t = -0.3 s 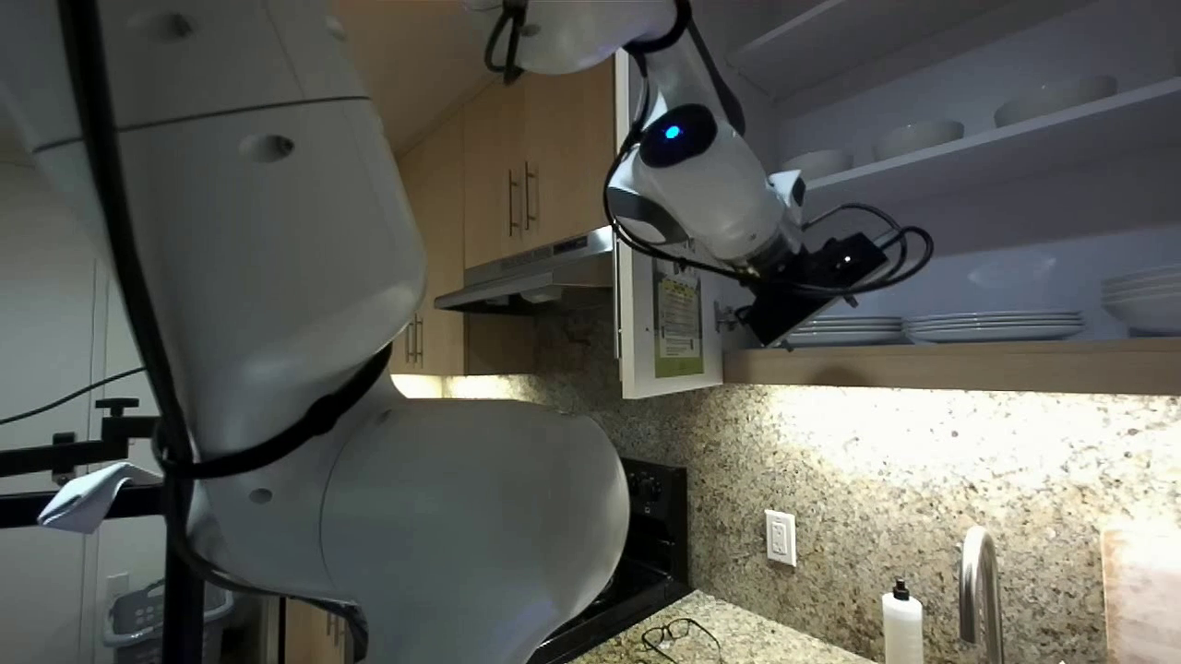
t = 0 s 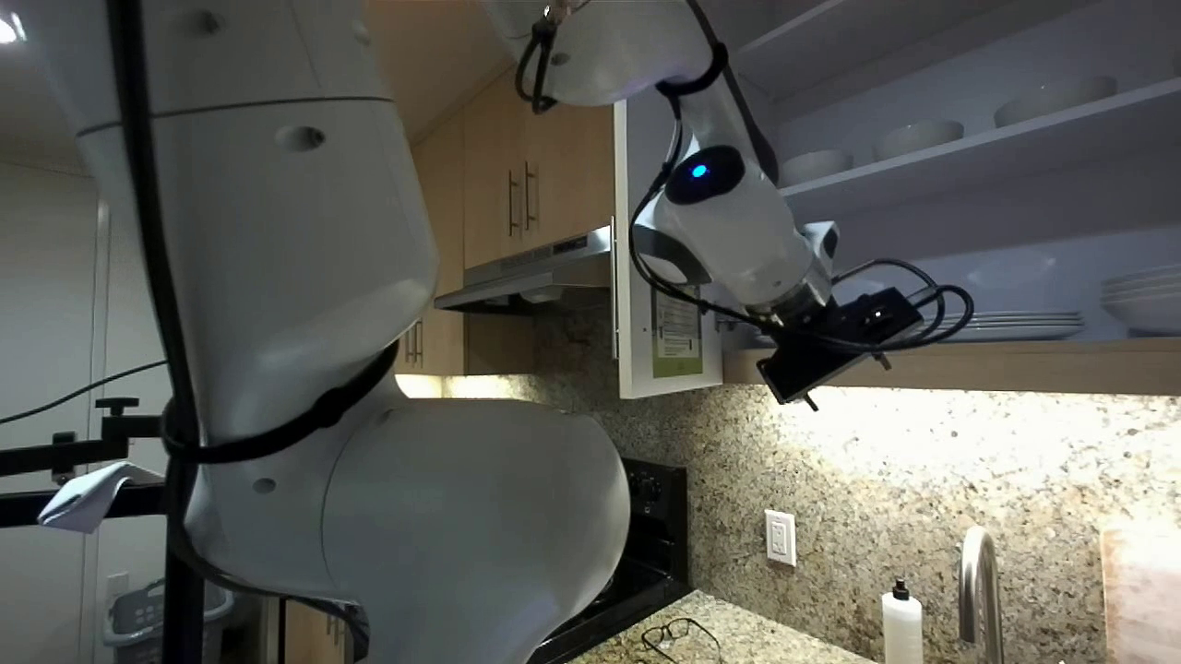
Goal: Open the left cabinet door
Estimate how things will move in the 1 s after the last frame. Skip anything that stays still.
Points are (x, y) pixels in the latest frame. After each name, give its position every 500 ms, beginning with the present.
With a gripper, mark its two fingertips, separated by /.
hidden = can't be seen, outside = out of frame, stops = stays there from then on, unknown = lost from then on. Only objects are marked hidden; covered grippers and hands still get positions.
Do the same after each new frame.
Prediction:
gripper: (879, 363)/(814, 400) (890, 498)/(817, 532) (881, 638)/outside

